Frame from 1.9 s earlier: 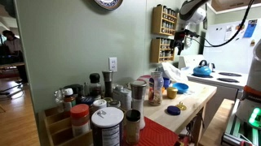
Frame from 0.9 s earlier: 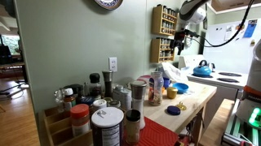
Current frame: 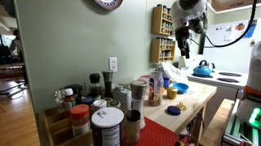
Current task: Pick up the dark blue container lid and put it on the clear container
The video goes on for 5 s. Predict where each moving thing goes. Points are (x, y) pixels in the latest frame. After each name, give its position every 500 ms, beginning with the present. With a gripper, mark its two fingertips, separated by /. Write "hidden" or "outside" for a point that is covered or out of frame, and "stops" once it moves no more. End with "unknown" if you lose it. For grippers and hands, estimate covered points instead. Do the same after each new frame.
gripper: (188, 59)/(184, 56) (186, 61)/(183, 58) (183, 77)/(181, 76) (183, 81)/(182, 81) (181, 94)/(183, 96) (174, 102)/(175, 107) (172, 104)/(172, 110) (170, 102)/(170, 108) (172, 100)/(172, 105) (175, 102)/(175, 107) (173, 103)/(172, 108)

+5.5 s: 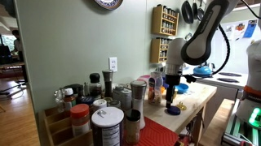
dark blue lid: (174, 110) (174, 110) (174, 110) (174, 110) (174, 110) (172, 108) (170, 98) (168, 82) (165, 67) (163, 64) (157, 63)
gripper: (170, 103)/(168, 108) (171, 100)/(168, 105) (178, 101)/(174, 106) (177, 105)/(173, 110) (174, 107)/(170, 112) (172, 108)/(169, 112) (174, 100)/(171, 103) (176, 83)/(175, 86) (163, 65)/(162, 66) (161, 64)/(160, 65) (155, 63)/(155, 65)

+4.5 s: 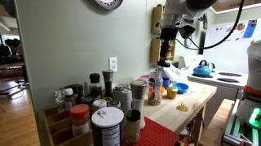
dark blue lid: (164, 64) (157, 63) (156, 68) (156, 69) (157, 69) (156, 70) stops
gripper: (162, 64)/(161, 65) (155, 63)/(155, 64) (154, 67)/(154, 70) (154, 68)/(154, 71) (155, 68)/(155, 71) (155, 69)/(155, 72) (155, 70)/(155, 73) (154, 70)/(155, 73) (154, 70)/(155, 73) (154, 70)/(155, 72) (153, 59)/(152, 60)

